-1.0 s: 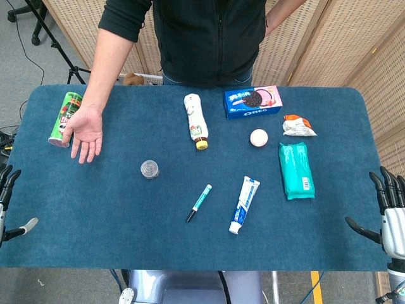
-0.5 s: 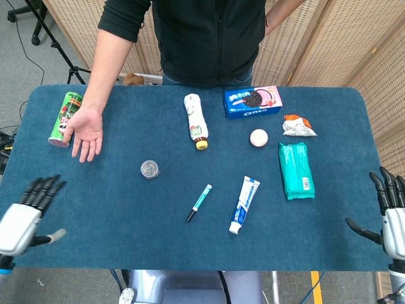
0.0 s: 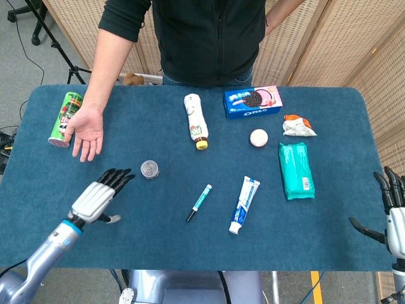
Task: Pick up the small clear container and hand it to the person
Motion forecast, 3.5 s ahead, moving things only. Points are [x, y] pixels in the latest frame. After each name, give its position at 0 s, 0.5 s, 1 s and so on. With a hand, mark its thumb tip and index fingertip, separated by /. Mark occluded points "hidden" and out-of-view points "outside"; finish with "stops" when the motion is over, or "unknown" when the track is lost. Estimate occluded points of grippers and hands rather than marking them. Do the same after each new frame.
small clear round container: [149, 169] [149, 169] [149, 169] [149, 169] [154, 179] [127, 167] [86, 149] [81, 145]
left robot hand: [120, 217]/[135, 175] [145, 193]/[157, 155] [150, 183]/[158, 158] [149, 179]/[155, 160] [151, 189]/[162, 170] [124, 179]/[137, 158] [88, 162]/[91, 135] [82, 163]/[79, 122]

